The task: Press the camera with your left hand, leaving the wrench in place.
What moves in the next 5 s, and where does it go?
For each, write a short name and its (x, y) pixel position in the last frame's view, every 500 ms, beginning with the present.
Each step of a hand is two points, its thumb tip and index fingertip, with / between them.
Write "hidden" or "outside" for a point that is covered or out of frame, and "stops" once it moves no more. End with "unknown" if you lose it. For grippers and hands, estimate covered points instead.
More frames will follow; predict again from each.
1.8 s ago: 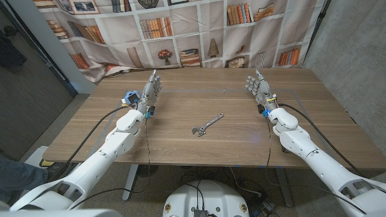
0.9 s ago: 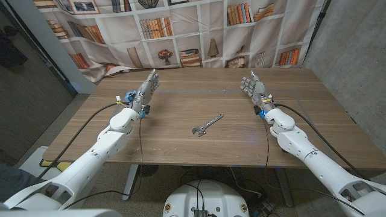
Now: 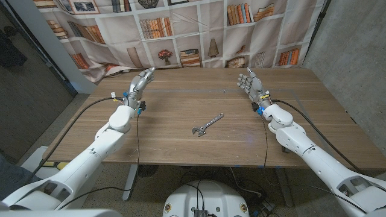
left robot hand: (154, 68)/(152, 71) (152, 68)/(148, 70) (151, 67)/(144, 69) (152, 67)/(142, 68) (151, 71)/(139, 67) (145, 77)/(137, 66) (141, 81)/(134, 67) (137, 83)/(130, 69) (134, 84)/(129, 72) (132, 85)/(129, 74) (131, 87)/(129, 78)
right robot hand: (248, 68)/(239, 75) (247, 68)/(238, 75) (246, 69)/(237, 76) (244, 70)/(236, 77) (243, 70)/(234, 78) (243, 72)/(234, 79) (242, 73)/(234, 81) (241, 74)/(233, 82) stops

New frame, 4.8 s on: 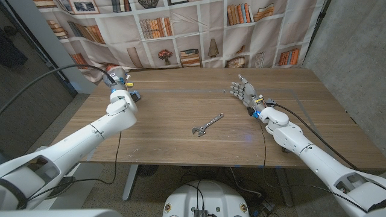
left robot hand: (130, 86)/(129, 76) (132, 89)/(129, 80) (133, 91)/(130, 84) (134, 93)/(130, 88) (135, 94)/(130, 90) (135, 95)/(131, 92) (135, 96)/(131, 93) stops

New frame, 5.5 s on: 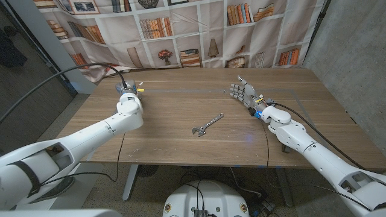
left robot hand: (136, 99)/(131, 96) (136, 100)/(131, 96) (136, 100)/(131, 96) (136, 100)/(131, 96) (136, 99)/(131, 96) (136, 99)/(131, 96) (136, 98)/(131, 94) (136, 96)/(130, 91) (136, 93)/(129, 86) (136, 89)/(130, 82) (138, 85)/(131, 77)

